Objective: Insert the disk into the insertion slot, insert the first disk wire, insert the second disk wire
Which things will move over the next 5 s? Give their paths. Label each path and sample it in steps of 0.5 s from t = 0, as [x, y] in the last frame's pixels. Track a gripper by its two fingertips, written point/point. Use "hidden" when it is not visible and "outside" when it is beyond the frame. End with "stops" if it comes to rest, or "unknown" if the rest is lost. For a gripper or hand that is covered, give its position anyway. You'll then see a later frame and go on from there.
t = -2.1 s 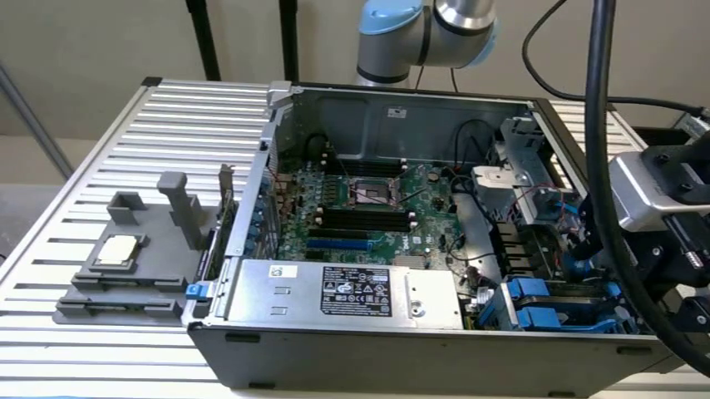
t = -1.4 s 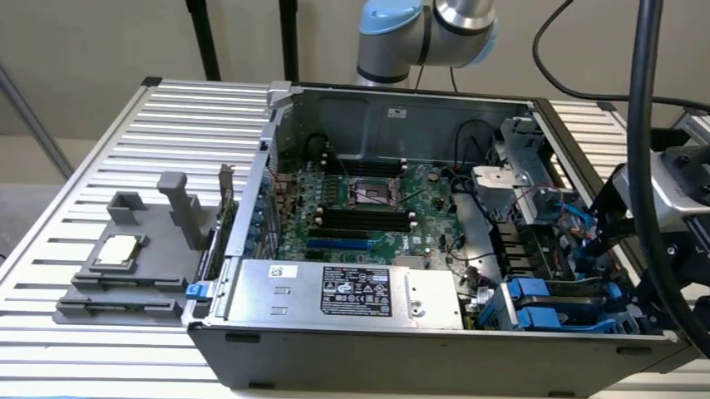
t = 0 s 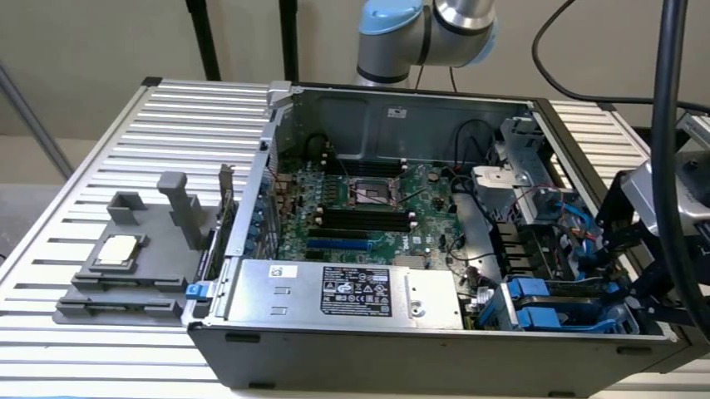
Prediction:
gripper: [595, 267]/[612, 301] [594, 267]/[612, 300] [594, 265]/[613, 298] [594, 262]/[612, 296] [594, 262]/[612, 293] [598, 266]/[608, 284] [598, 266]/[608, 284] [598, 272]/[602, 278] [586, 270]/[590, 276] [570, 270]/[573, 276] [568, 270]/[571, 276]

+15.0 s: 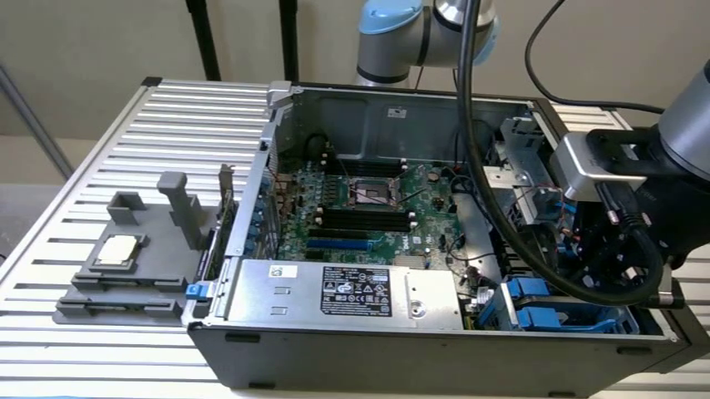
gripper: [575, 280]/[577, 286] [575, 280]/[577, 286] [575, 280]/[577, 286] [573, 282]/[575, 288] [573, 284]/[575, 290] [573, 282]/[575, 289] [579, 272]/[584, 285] [580, 268]/[585, 282] [566, 267]/[571, 281] stops

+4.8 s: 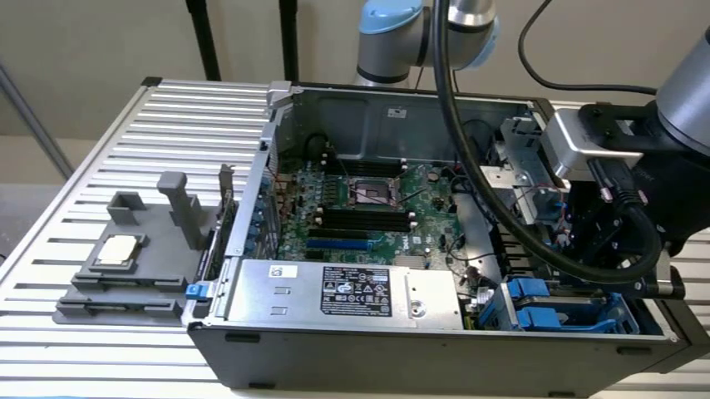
gripper: [566, 267]/[571, 281] [566, 267]/[571, 281] [567, 265]/[572, 280] [579, 252]/[585, 267] [581, 245]/[587, 260] [575, 238]/[581, 252] [577, 247]/[583, 260] [574, 252]/[580, 265] [572, 248]/[578, 261] [573, 249]/[579, 262] [577, 252]/[583, 265]

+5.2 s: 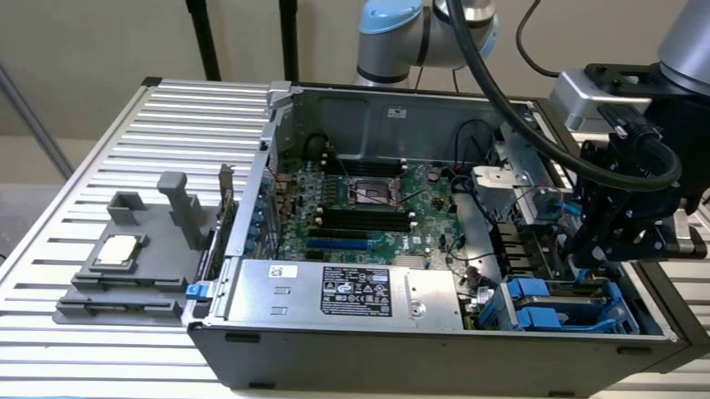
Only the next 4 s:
gripper: [579, 253]/[585, 266] [581, 256]/[585, 265] [576, 258]/[579, 263] [570, 259]/[573, 265] [567, 266]/[570, 271] [563, 271]/[566, 277] [561, 274]/[564, 280] stops

